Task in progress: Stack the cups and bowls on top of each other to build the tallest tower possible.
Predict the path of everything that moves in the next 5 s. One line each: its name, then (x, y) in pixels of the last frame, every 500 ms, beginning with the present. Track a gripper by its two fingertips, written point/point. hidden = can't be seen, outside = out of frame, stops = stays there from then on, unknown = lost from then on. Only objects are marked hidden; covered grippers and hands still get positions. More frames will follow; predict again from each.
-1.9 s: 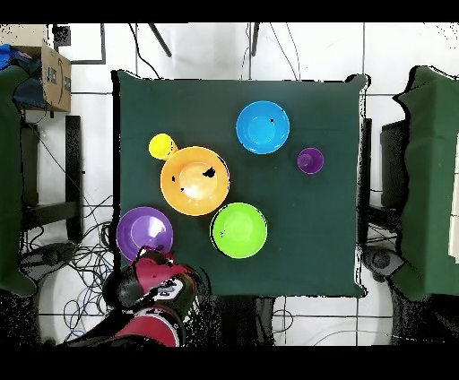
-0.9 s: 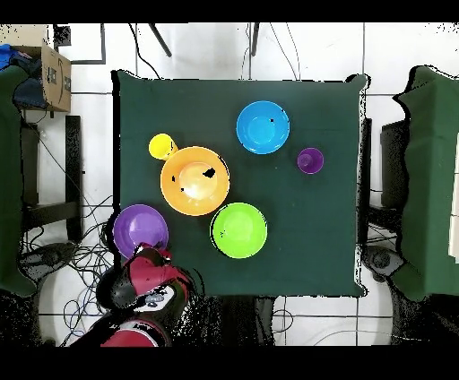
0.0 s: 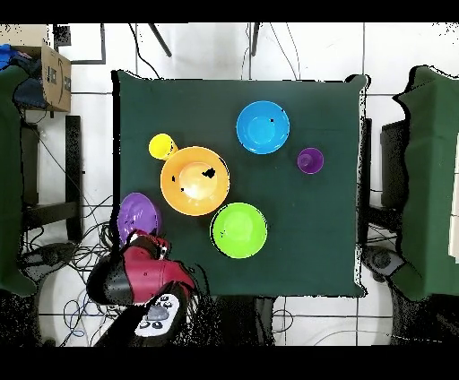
purple bowl: (139, 220) (143, 214) (141, 209) (137, 205) (137, 186) (141, 183) (144, 184) (152, 192) (161, 194) (169, 191) (179, 191)
gripper: (159, 230)/(159, 230) (164, 224)/(164, 224) (164, 221)/(164, 221) (160, 217)/(160, 217) (162, 203)/(162, 203) (169, 195)/(169, 195) (172, 199)/(172, 199) (178, 205)/(178, 205) (188, 208)/(188, 208) (196, 204)/(196, 204) (207, 203)/(207, 203)

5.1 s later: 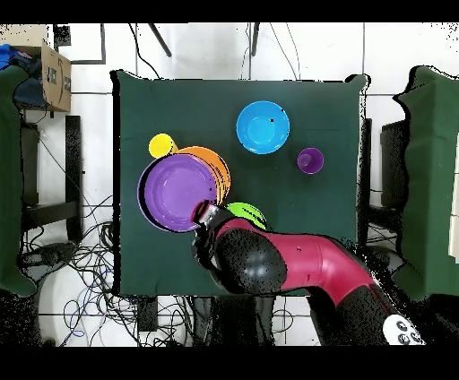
purple bowl: (181, 192) (191, 201) (202, 199) (211, 200) (221, 200) (227, 198) (230, 196) (233, 198) (236, 201) (235, 206) (233, 209)
gripper: (210, 204)/(210, 204) (219, 213)/(219, 213) (229, 211)/(229, 211) (238, 211)/(238, 211) (248, 212)/(248, 212) (253, 208)/(253, 208) (255, 205)/(255, 205) (260, 206)/(260, 206) (263, 209)/(263, 209) (259, 213)/(259, 213) (257, 216)/(257, 216)

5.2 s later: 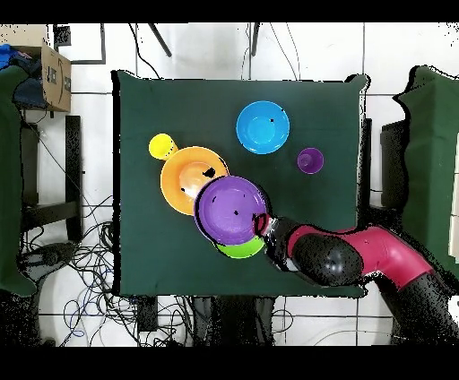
purple bowl: (232, 210) (236, 211) (238, 213) (238, 216) (238, 219) (236, 224) (236, 228) (235, 230) (233, 231) stops
gripper: (258, 216)/(258, 216) (262, 217)/(262, 217) (262, 218)/(262, 218) (262, 221)/(262, 221) (262, 224)/(262, 224) (260, 230)/(260, 230) (260, 231)/(260, 231) (259, 234)/(259, 234) (257, 235)/(257, 235) stops

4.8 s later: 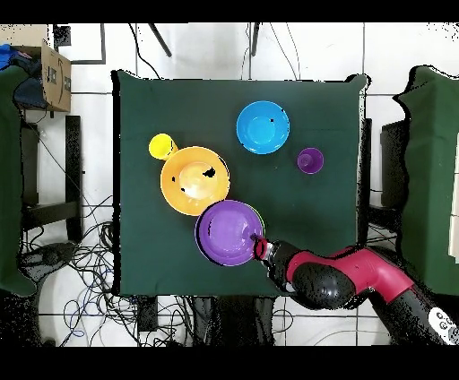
purple bowl: (230, 233) (231, 232) (232, 232) (237, 230) (239, 229) (238, 230) (236, 230) (239, 231) stops
gripper: (253, 235)/(253, 235) (253, 235)/(253, 235) (257, 233)/(257, 233) (262, 232)/(262, 232) (262, 231)/(262, 231) (261, 231)/(261, 231) (260, 231)/(260, 231) (255, 230)/(267, 231) (256, 228)/(268, 230) (254, 227)/(266, 229) (258, 224)/(270, 226)

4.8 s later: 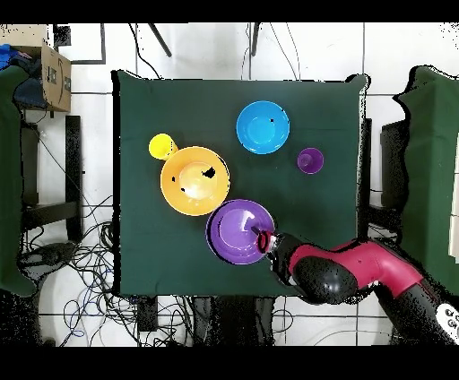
gripper: (254, 227)/(266, 228) (260, 223)/(273, 225) (257, 221)/(270, 223) (258, 219)/(271, 221) (256, 218)/(269, 220) (249, 219)/(262, 221) (251, 221)/(264, 222) (250, 221)/(263, 222) (254, 216)/(267, 219) (255, 211)/(268, 214) (251, 195)/(266, 198)

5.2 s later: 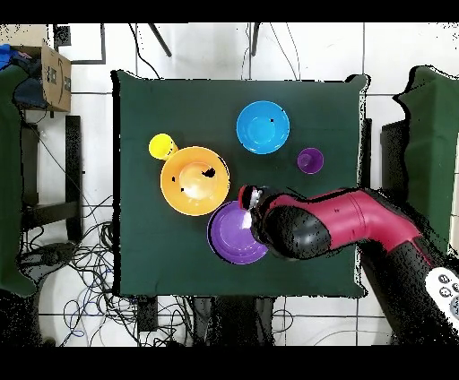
gripper: (249, 184)/(264, 187) (253, 155)/(269, 159) (255, 129)/(271, 133) (254, 121)/(270, 125) (249, 124)/(263, 127) (237, 124)/(251, 127) (229, 121)/(244, 124) (229, 117)/(243, 120) (234, 116)/(248, 119) (242, 118)/(256, 121) (238, 122)/(252, 124)

